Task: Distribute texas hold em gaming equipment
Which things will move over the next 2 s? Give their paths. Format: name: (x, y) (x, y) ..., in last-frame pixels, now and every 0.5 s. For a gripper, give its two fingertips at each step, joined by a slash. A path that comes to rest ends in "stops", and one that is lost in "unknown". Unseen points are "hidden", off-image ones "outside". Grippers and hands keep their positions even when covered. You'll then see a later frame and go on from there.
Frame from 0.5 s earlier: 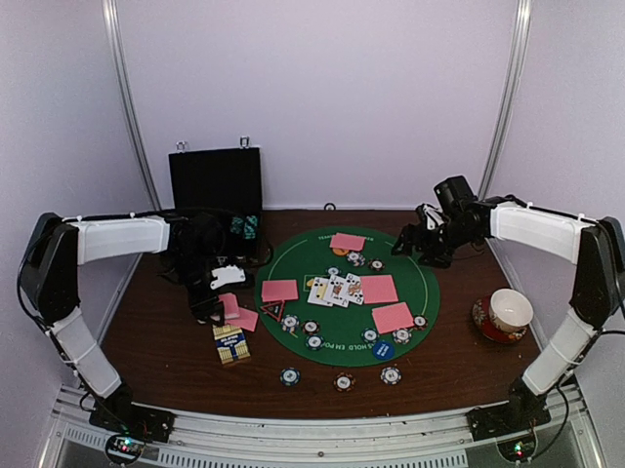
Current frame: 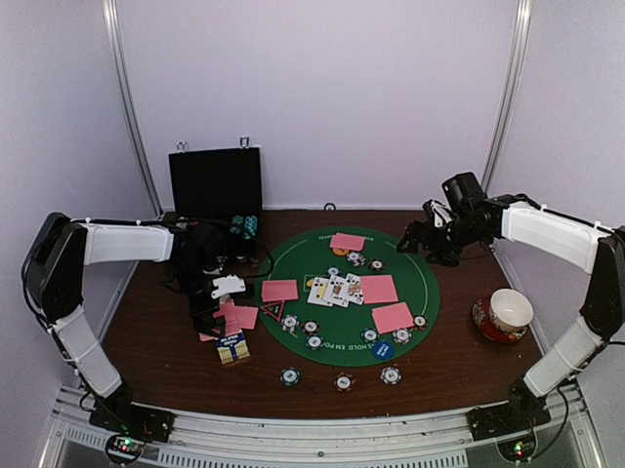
robot's left gripper: (217, 308)/(222, 336) (209, 279)/(220, 306) (161, 261)/(187, 273) (164, 270)/(192, 279) (159, 273)/(188, 281)
robot's right gripper: (397, 250)/(425, 260) (408, 247)/(441, 255) (460, 245)/(497, 248) (480, 258)/(514, 263) (462, 256)/(495, 255)

